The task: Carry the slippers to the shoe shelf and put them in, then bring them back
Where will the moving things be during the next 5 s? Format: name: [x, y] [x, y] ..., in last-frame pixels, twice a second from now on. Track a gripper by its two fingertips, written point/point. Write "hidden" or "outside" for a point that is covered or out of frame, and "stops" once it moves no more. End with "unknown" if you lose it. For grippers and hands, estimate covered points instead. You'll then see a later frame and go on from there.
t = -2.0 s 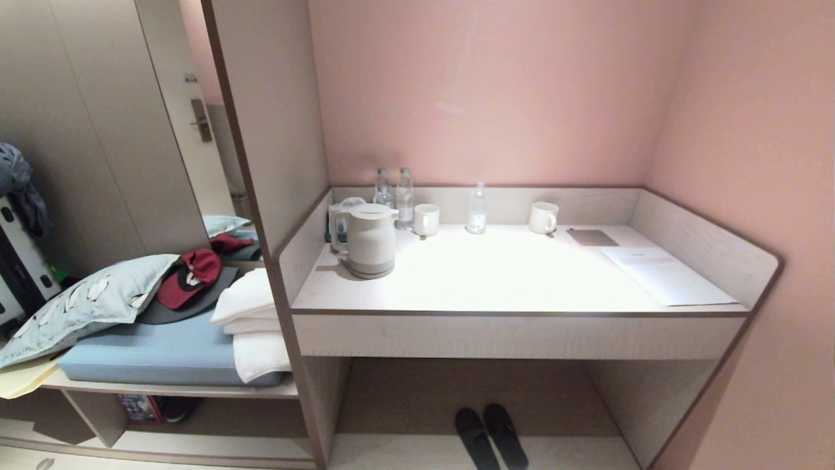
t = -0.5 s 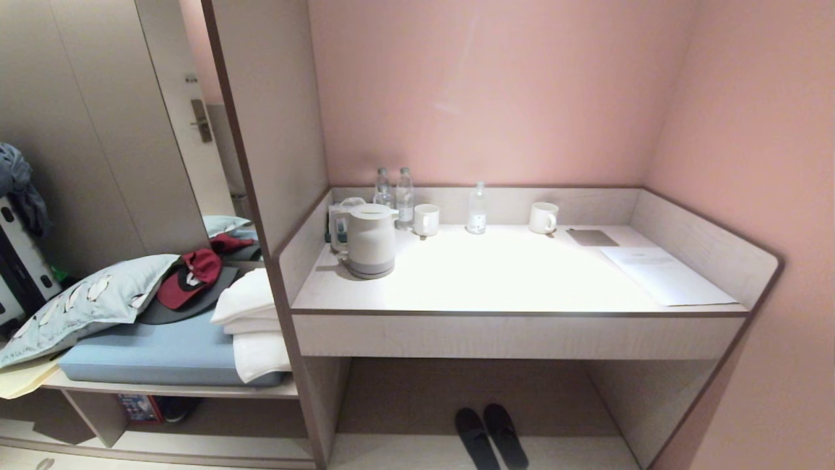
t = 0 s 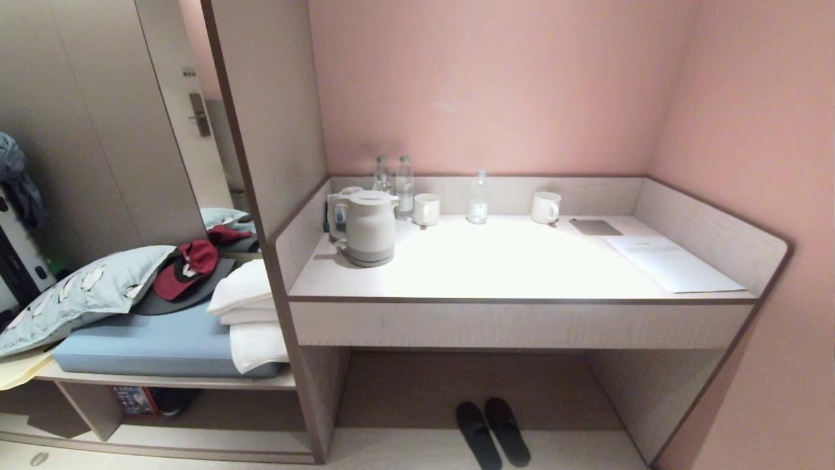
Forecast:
dark grey slipper: [479, 436] [481, 426] [483, 414] [486, 402] [488, 392] [488, 392] [488, 390] [489, 377] [489, 363] [490, 347] [493, 325]
dark grey slipper: [508, 432] [510, 420] [514, 408] [518, 396] [521, 385] [521, 385] [521, 383] [521, 370] [522, 357] [523, 340] [527, 319]

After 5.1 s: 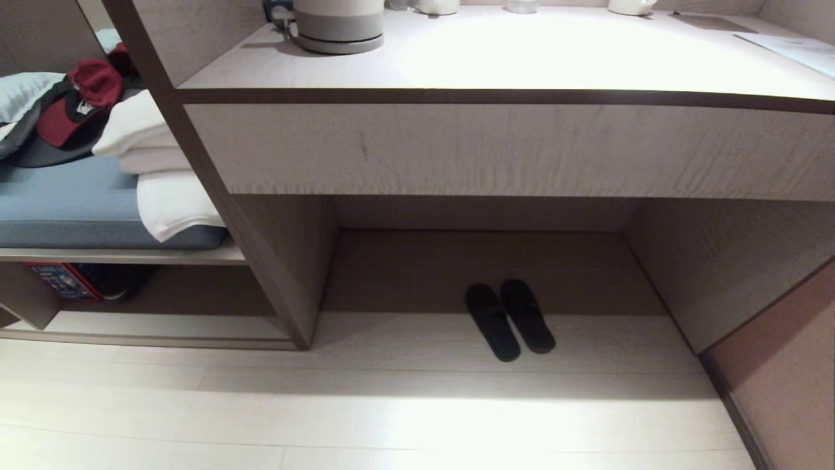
dark grey slipper: [493, 322] [496, 301] [500, 281] [505, 260] [512, 238] [520, 216] [530, 191] [544, 164] [564, 133] [586, 103] [603, 82]
dark grey slipper: [527, 316] [532, 295] [538, 274] [546, 252] [556, 230] [568, 207] [583, 181] [604, 155] [632, 122] [664, 91] [688, 69]

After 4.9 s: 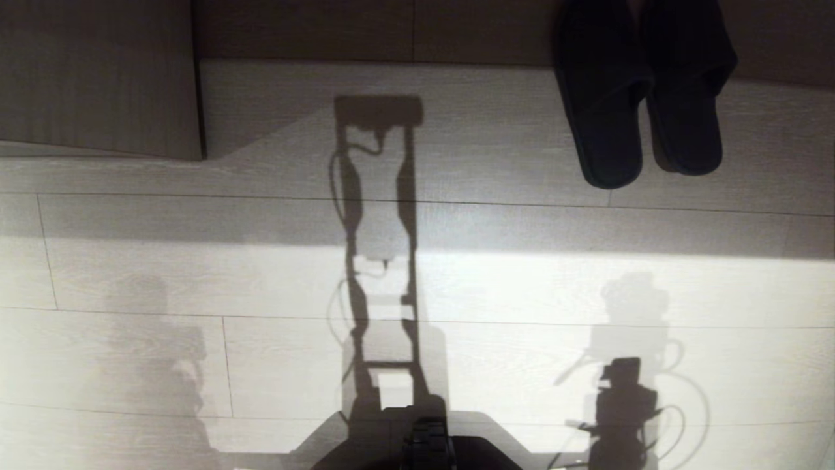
robot's right gripper: outside outside outside outside [752, 294]/[754, 294] [717, 205]/[719, 205] [690, 202]/[717, 198] [666, 196]/[724, 188] [650, 155]/[715, 150] [632, 125]/[698, 120] [627, 102]/[694, 97]

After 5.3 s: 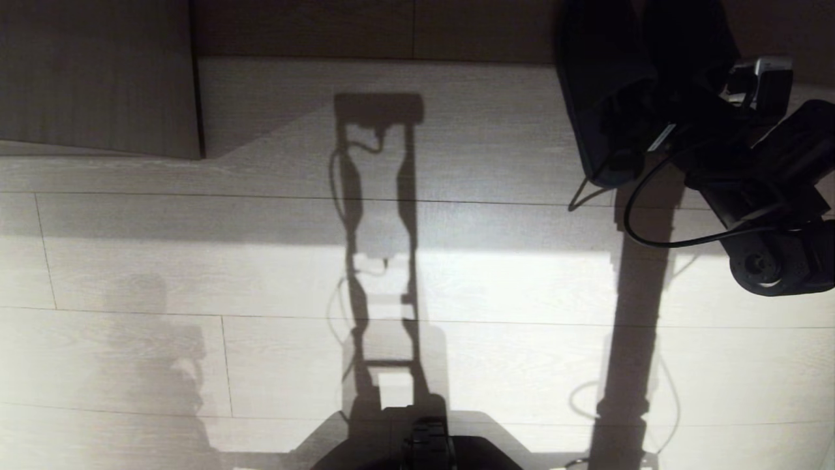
dark grey slipper: [603, 82] [603, 82] [603, 82] [603, 82] [603, 82] [603, 82] [606, 81] [628, 69] [668, 63] [696, 145] [732, 259]
dark grey slipper: [688, 69] [688, 69] [688, 69] [688, 69] [688, 69] [688, 69] [686, 69] [693, 60] [737, 54] [773, 134] [806, 246]
robot's right gripper: [624, 96]/[691, 91] [622, 83]/[690, 78] [618, 78]/[684, 73] [614, 69]/[680, 65] [614, 67]/[680, 63] [615, 65]/[681, 62] [645, 62]/[656, 62] [652, 60]/[654, 60] [709, 34]/[711, 34] [709, 131]/[712, 131] [772, 221]/[775, 221]

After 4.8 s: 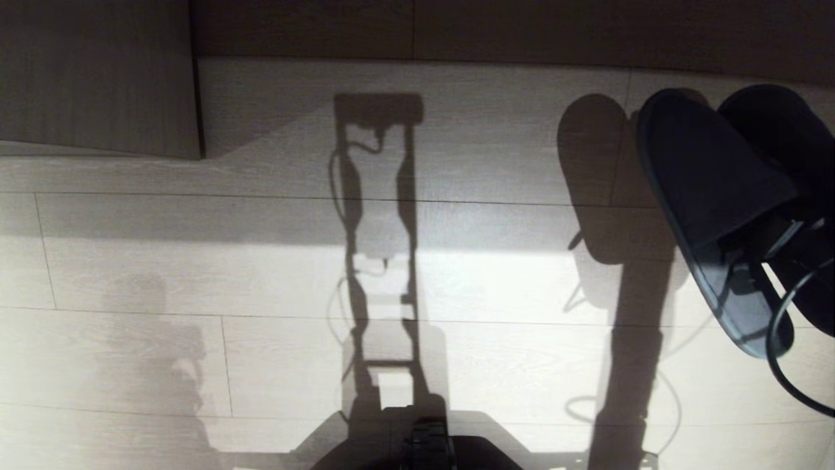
dark grey slipper: [718, 218] [755, 320] [791, 423] [799, 466] stops
dark grey slipper: [800, 206] [814, 306] [829, 406] [834, 457] [834, 469] stops
robot's right gripper: [742, 186]/[745, 186] outside outside outside outside stops

